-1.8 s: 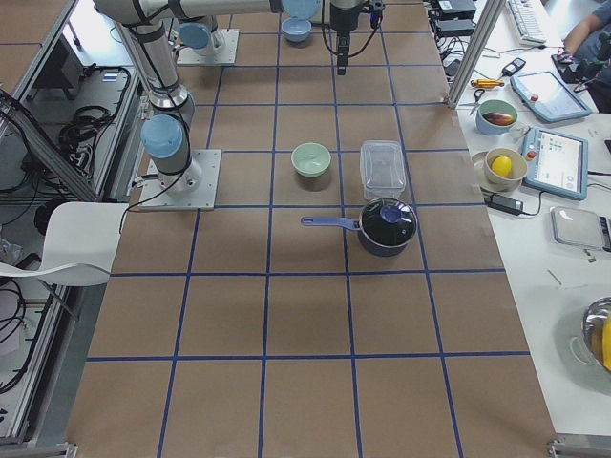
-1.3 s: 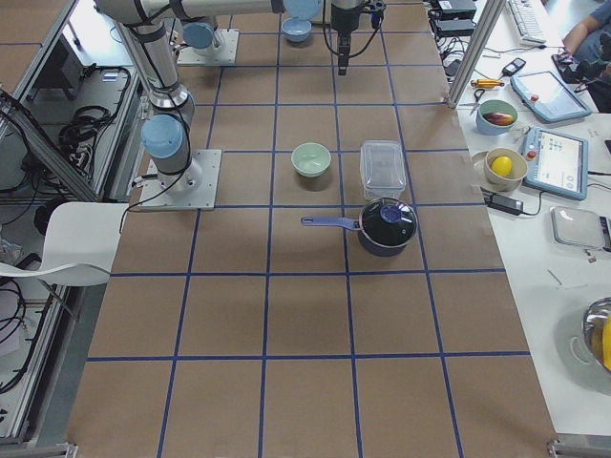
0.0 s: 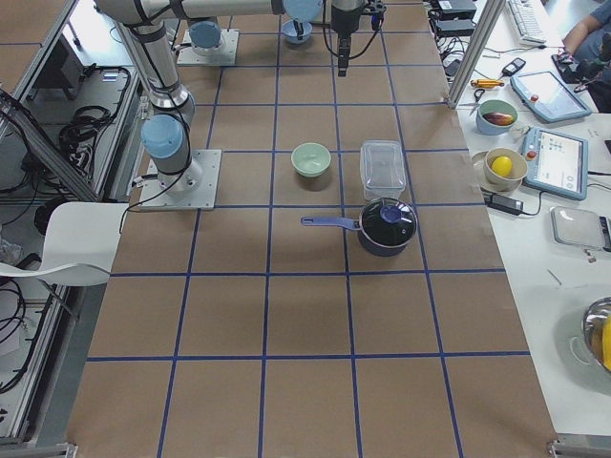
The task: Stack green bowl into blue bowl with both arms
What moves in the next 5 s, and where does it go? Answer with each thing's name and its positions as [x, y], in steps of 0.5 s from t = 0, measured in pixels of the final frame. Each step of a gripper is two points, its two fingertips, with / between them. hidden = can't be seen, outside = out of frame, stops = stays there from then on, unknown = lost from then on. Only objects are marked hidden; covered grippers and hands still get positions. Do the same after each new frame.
blue bowl: [296, 31] [311, 51] [322, 71] [324, 87] hidden hidden [327, 94] stops
green bowl: [310, 159] [310, 159] [310, 159] [310, 159] [310, 159] [310, 159] [311, 157] [322, 129] [334, 100] [335, 88] [328, 89]
robot's left gripper: [302, 37]/[302, 38] [323, 48]/[323, 48] [336, 77]/[337, 78] [340, 89]/[344, 92] [349, 39]/[358, 51] outside outside stops
robot's right gripper: [343, 56]/[342, 75] [344, 56]/[343, 75] [344, 57]/[343, 76] [344, 76]/[345, 97] [331, 129]/[330, 151] [316, 159]/[314, 179] [312, 172]/[311, 180] [326, 161]/[326, 162] [342, 110]/[341, 111] [327, 96]/[327, 97] [325, 98]/[325, 99]

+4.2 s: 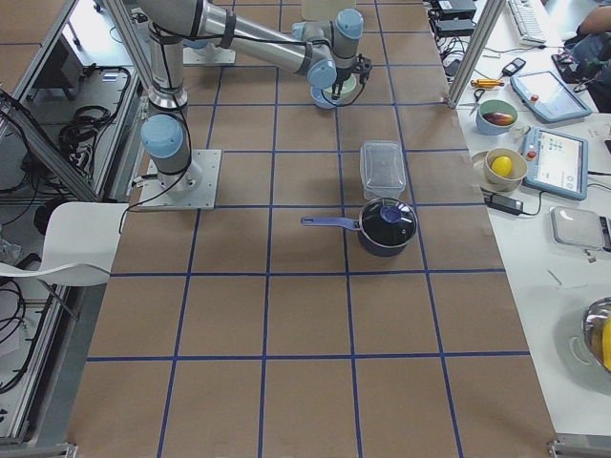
green bowl: [339, 87] [332, 89] [327, 90] stops
robot's right gripper: [336, 98]/[335, 99] [324, 98]/[324, 99] [327, 98]/[327, 100] [342, 87]/[340, 99] [351, 73]/[352, 90] [334, 70]/[338, 89] [336, 70]/[339, 89] [336, 68]/[339, 87] [335, 68]/[337, 88] [330, 69]/[332, 88] [329, 66]/[331, 86]

